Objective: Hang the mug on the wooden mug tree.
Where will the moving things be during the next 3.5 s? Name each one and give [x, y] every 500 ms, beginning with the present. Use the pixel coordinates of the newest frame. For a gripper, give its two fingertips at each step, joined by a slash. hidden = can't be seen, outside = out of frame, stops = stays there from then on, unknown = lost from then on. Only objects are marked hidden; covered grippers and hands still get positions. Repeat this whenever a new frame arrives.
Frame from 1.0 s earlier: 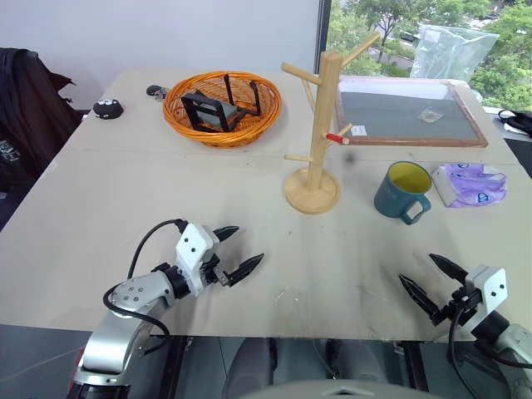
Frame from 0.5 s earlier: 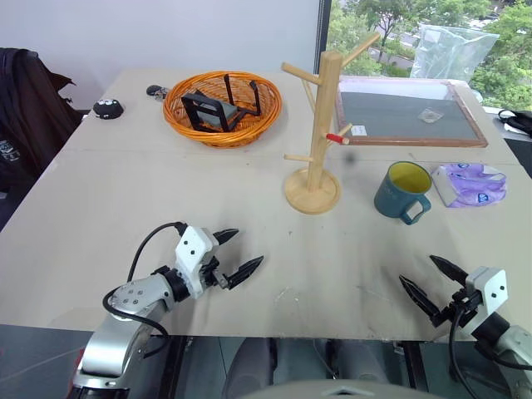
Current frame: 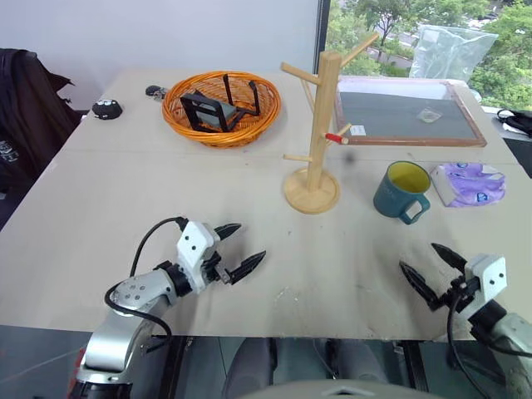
teal mug with yellow interior: [403, 191] [403, 191] [401, 185] [400, 185] [400, 184] [383, 174] [336, 170] [327, 169]
left gripper: [242, 224]/[267, 251] [278, 204]/[295, 247] [293, 182]/[309, 230] [294, 181]/[310, 229] [295, 180]/[312, 228] [268, 143]/[296, 175] [252, 162]/[280, 193] [239, 152]/[269, 186]
right gripper: [399, 261]/[431, 243] [402, 216]/[419, 217] [411, 202]/[423, 203] [415, 196]/[426, 195] [419, 190]/[429, 186] [405, 155]/[409, 145] [352, 151]/[355, 142] [343, 153]/[349, 141]

